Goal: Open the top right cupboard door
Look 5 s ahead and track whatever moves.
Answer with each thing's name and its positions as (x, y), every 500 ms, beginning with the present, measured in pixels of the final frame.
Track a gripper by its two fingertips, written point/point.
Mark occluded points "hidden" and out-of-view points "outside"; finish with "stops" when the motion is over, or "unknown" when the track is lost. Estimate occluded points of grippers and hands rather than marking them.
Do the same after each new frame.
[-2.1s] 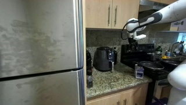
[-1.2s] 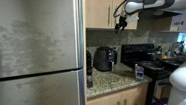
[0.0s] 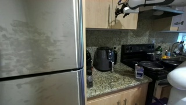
gripper: (124, 17)/(116, 17) (122, 18)/(115, 17) (118, 16)/(115, 16) (116, 16)/(116, 15) (118, 15)/(118, 15) (133, 8)/(133, 8) (151, 8)/(147, 9) (138, 10)/(131, 10) (132, 10)/(124, 11) (125, 12)/(117, 13) (125, 13)/(117, 14)

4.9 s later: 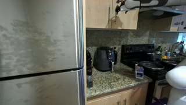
light wood cupboard door: (125, 14) (125, 14) (125, 14) (125, 14) (125, 14) (126, 14) (128, 14) (130, 14) (136, 14) (142, 14) (139, 14)
gripper: (125, 13)/(118, 13) (124, 15)/(116, 16) (123, 14)/(116, 15) (123, 14)/(116, 15) (119, 15)/(116, 15) (117, 15)/(117, 15) (121, 14)/(121, 14) (128, 12)/(128, 12) (139, 10)/(139, 10) (163, 12)/(163, 12) (154, 26)/(152, 26)

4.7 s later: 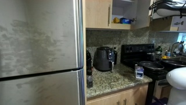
light wood cupboard door: (143, 14) (136, 14) (130, 14) (129, 14) (128, 14) (127, 14) (126, 14) stops
gripper: (166, 18)/(165, 18) (141, 31)/(141, 31) (131, 35)/(130, 35) (123, 23)/(123, 23) (118, 11)/(117, 11) (119, 9)/(115, 9) (126, 7)/(118, 7) (125, 10)/(117, 10) (121, 14)/(114, 14) (120, 13)/(114, 13) (118, 13)/(116, 13)

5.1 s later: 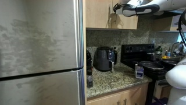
light wood cupboard door: (125, 14) (125, 14) (126, 14) (129, 14) (135, 14) (144, 14) stops
gripper: (118, 13)/(116, 13) (117, 13)/(116, 13) (120, 11)/(120, 11) (126, 10)/(126, 10) (138, 7)/(138, 7) (156, 8)/(156, 8) (158, 11)/(157, 11) (165, 13)/(164, 13) (162, 23)/(162, 23) (155, 28)/(155, 28) (149, 22)/(149, 22)

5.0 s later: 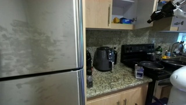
light wood cupboard door: (145, 14) (145, 14) (145, 14) (145, 14) (146, 14) (150, 14) (155, 14) (156, 14) (148, 14) (142, 14) (142, 14)
gripper: (149, 22)/(149, 22) (131, 5)/(131, 5) (122, 4)/(121, 4) (125, 4)/(121, 3) outside outside (180, 4)/(168, 5) (175, 23)/(164, 21) (155, 28)/(146, 24) (137, 26)/(130, 21) (133, 17)/(127, 12)

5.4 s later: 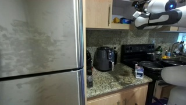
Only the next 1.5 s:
light wood cupboard door: (142, 14) (149, 14) (154, 14) (156, 14)
gripper: (140, 10)/(133, 5) (154, 11)/(146, 6) (167, 12)/(160, 7) (175, 13)/(167, 8)

